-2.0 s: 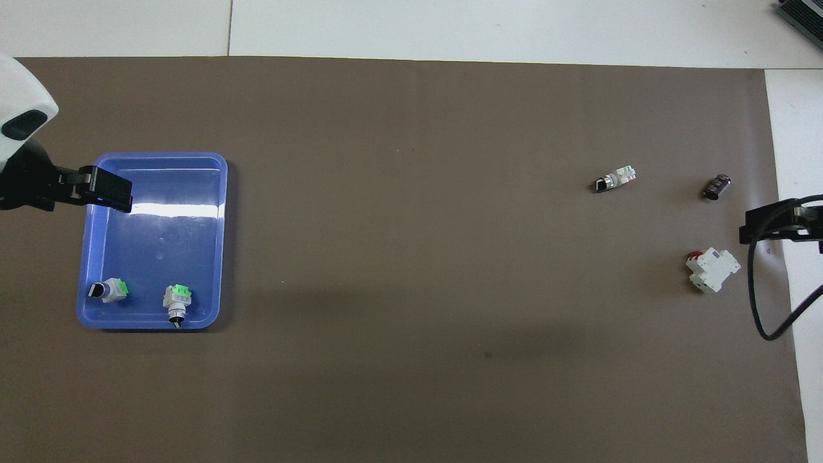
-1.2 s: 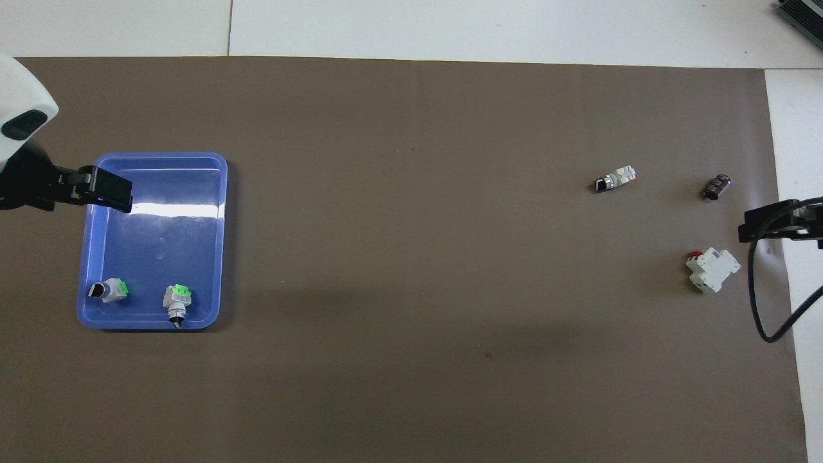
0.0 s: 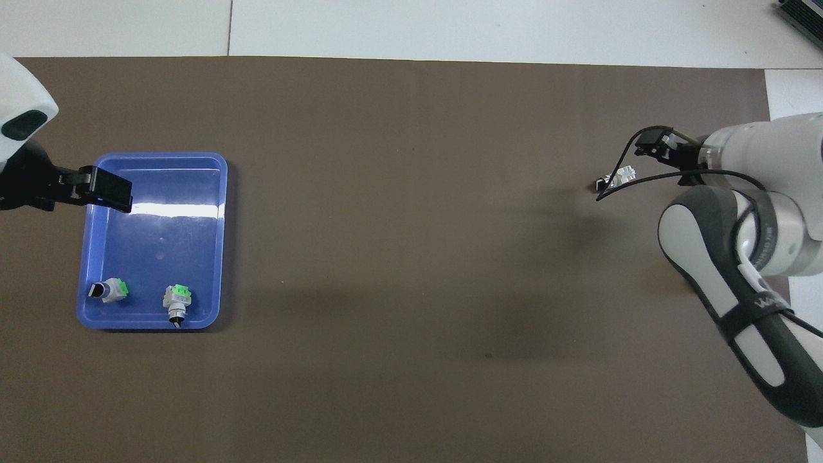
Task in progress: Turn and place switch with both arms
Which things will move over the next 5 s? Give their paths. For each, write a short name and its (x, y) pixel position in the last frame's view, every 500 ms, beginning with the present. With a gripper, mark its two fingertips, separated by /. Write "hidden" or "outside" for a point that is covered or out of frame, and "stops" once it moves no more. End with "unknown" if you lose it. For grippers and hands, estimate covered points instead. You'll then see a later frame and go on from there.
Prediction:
grey selector switch with black knob and green base: (615, 179) (615, 179) (615, 179) (615, 179) (615, 179) (615, 179) (614, 185) (541, 183) (417, 208) (344, 223) (306, 216)
robot's left gripper: (125, 204)/(52, 203) (125, 204)/(52, 203) (125, 204)/(52, 203) (125, 204)/(52, 203) (125, 204)/(52, 203) (125, 204)/(52, 203) (125, 204)/(52, 203) (125, 204)/(52, 203) (125, 204)/(52, 203) (127, 208)/(54, 206) (139, 226)/(66, 222)
robot's right gripper: (676, 178)/(636, 150) (643, 188)/(616, 153) (639, 197)/(614, 162) (636, 193)/(611, 160) (629, 190)/(609, 164) (623, 190)/(605, 165) (615, 186)/(605, 175) (536, 182)/(529, 166) (407, 219)/(403, 199) (334, 235)/(334, 211) (297, 225)/(300, 201)

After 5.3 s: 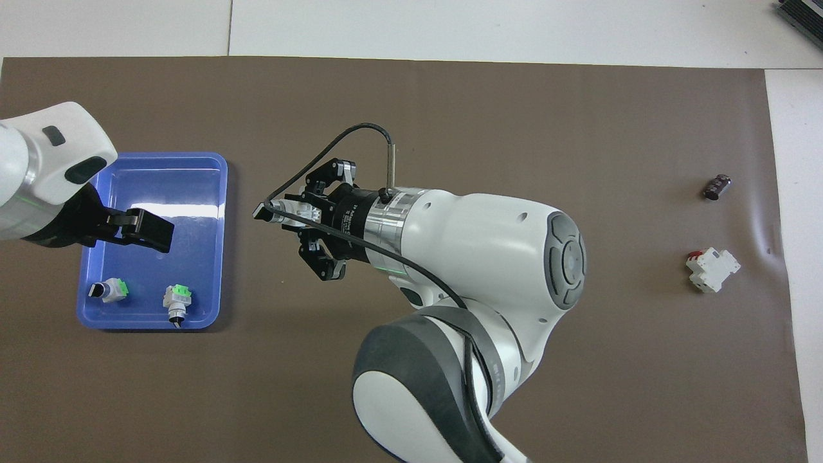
grey selector switch with black knob and green base: (287, 212) (270, 230) stops
robot's left gripper: (163, 244)/(93, 239) (195, 226)/(150, 225) (209, 219)/(180, 215) (227, 214)/(206, 207) (245, 210)/(224, 202) (248, 219)/(230, 211) (251, 236)/(233, 226) (250, 235)/(232, 225) (263, 238)/(245, 229) (259, 242)/(243, 232) (255, 236)/(236, 226)
robot's right gripper: (287, 223)/(289, 199) (270, 240)/(272, 216) stops

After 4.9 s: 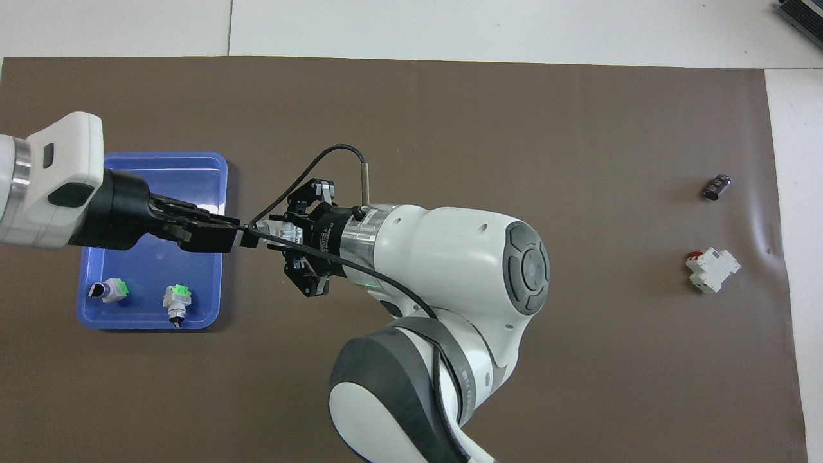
robot's left gripper: (256, 237)/(237, 227) (255, 231)/(237, 221) (255, 228)/(241, 221) (253, 224)/(249, 222) (250, 223)/(245, 221) (245, 221)/(241, 220) (243, 221)/(239, 224) (240, 226)/(237, 232) stops

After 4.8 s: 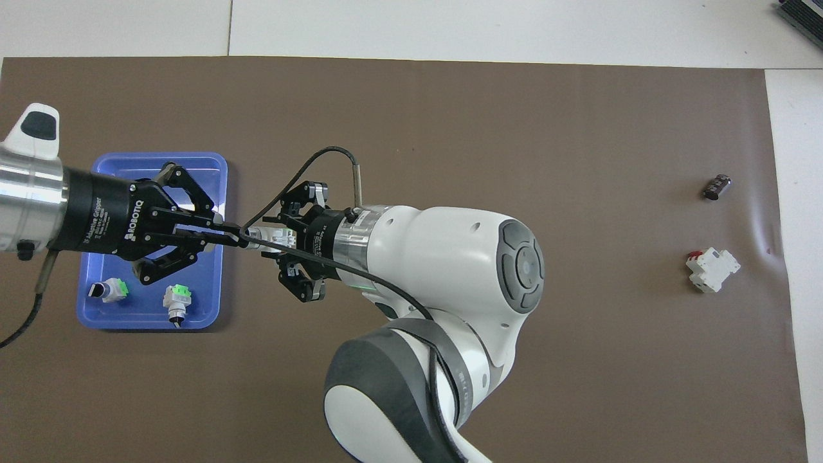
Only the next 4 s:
grey selector switch with black knob and green base: (265, 238) (252, 245) (204, 256) (127, 261) (128, 257) (152, 250) (184, 244) stops
robot's left gripper: (237, 230)/(235, 237) (227, 234)/(224, 242) (179, 246)/(176, 253) (99, 254)/(95, 258) (111, 248)/(106, 251) (132, 220)/(103, 235) (154, 185)/(115, 194) (173, 207)/(132, 205) (156, 179)/(85, 175)
robot's right gripper: (266, 250)/(266, 222) (283, 266)/(285, 198) (363, 271)/(351, 199) (487, 261)/(455, 199) (625, 220)/(577, 177) (727, 201)/(666, 181) (741, 204)/(677, 185) (747, 209)/(683, 190) (763, 218)/(699, 201)

